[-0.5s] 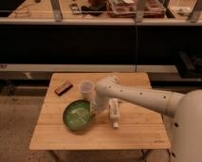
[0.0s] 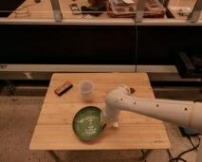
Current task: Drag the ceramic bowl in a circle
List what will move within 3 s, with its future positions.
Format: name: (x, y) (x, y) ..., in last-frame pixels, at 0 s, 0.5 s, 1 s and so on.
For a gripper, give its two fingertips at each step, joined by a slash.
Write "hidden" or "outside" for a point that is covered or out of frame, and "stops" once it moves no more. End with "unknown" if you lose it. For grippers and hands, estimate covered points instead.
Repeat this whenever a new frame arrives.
green ceramic bowl: (89, 124) (79, 132) (69, 141) (57, 130) (62, 121) (70, 119) (78, 118)
robot's right gripper: (104, 125)/(103, 125) (99, 132)/(98, 132) (87, 134)/(85, 135) (73, 124)/(72, 124) (78, 116)/(77, 116) (89, 113)/(87, 113) (93, 118)/(92, 118)

